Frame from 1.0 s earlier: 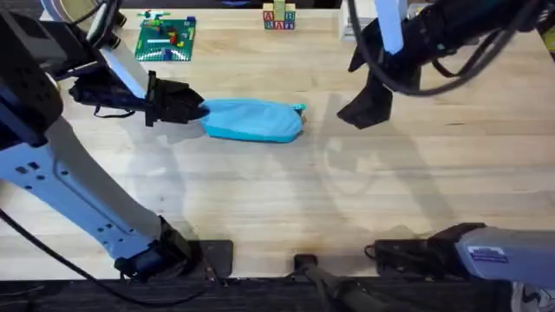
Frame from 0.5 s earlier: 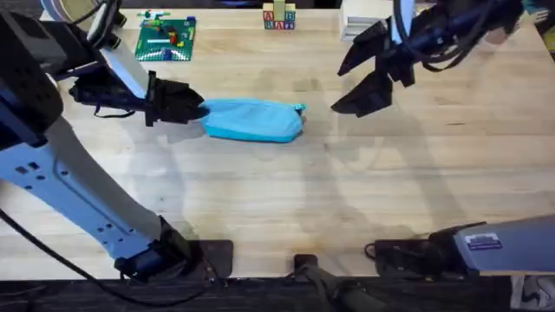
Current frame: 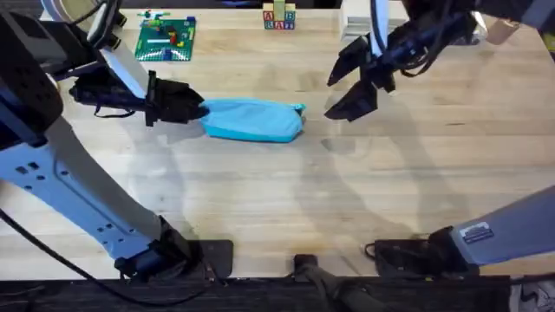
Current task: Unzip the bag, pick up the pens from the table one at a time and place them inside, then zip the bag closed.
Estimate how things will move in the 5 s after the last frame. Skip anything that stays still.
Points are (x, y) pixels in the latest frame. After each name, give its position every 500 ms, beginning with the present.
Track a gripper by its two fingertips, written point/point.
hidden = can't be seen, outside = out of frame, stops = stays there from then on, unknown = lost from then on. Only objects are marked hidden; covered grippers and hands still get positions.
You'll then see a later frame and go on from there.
right gripper: (328, 85)/(324, 115) (308, 88)/(307, 120) (305, 90)/(304, 121) (303, 90)/(302, 121) (301, 94)/(300, 124) (297, 96)/(297, 123) (297, 103)/(296, 112) (298, 103)/(297, 106) (304, 102)/(303, 104) (312, 106)/(311, 109) (317, 105)/(316, 109)

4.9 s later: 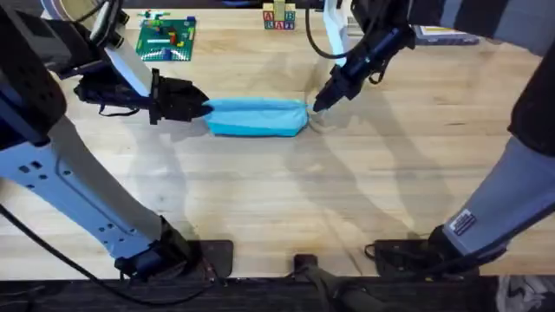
left gripper: (212, 104)/(214, 109) (210, 104)/(212, 109) (207, 105)/(209, 110) (207, 105)/(209, 110) (199, 89)/(202, 106) (189, 70)/(193, 101) (179, 50)/(185, 96) (160, 41)/(182, 90) (160, 53)/(191, 96) (165, 70)/(201, 104) (170, 90)/(212, 115)
right gripper: (315, 107)/(314, 110) (324, 97)/(326, 106) (338, 82)/(342, 92) (345, 69)/(347, 85) (358, 72)/(358, 87) (374, 80)/(371, 92) (389, 88)/(383, 97) (395, 98)/(389, 105) (405, 103)/(388, 118) (416, 106)/(386, 132) (419, 109)/(379, 143)

